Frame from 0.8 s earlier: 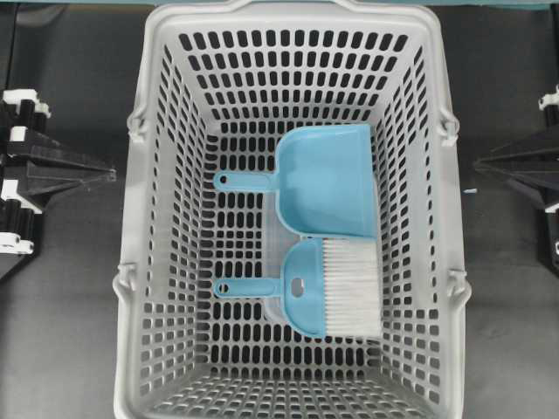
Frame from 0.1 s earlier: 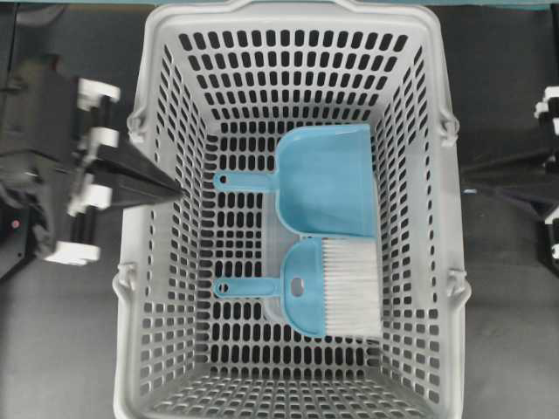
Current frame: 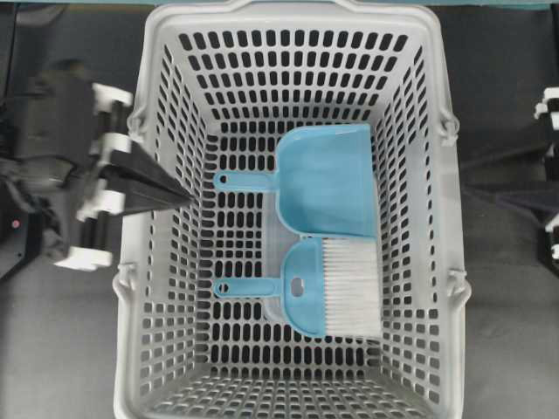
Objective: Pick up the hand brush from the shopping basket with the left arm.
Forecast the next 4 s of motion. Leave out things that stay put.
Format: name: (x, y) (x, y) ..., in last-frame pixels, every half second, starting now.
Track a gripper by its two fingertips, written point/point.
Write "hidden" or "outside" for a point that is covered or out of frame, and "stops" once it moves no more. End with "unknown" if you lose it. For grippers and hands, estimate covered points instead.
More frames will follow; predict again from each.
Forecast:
robot's left gripper: (193, 198)/(192, 205) (234, 207)/(233, 246) (242, 228)/(242, 298) (250, 240)/(251, 305) (257, 258)/(254, 321) (251, 261)/(249, 321) (252, 265)/(251, 318) (249, 281)/(249, 301) (258, 279)/(256, 300)
robot's right gripper: (479, 201)/(477, 163) (488, 216)/(482, 142) (505, 215)/(497, 138) (508, 215)/(500, 138) (517, 212)/(509, 135) (515, 213)/(508, 136) stops

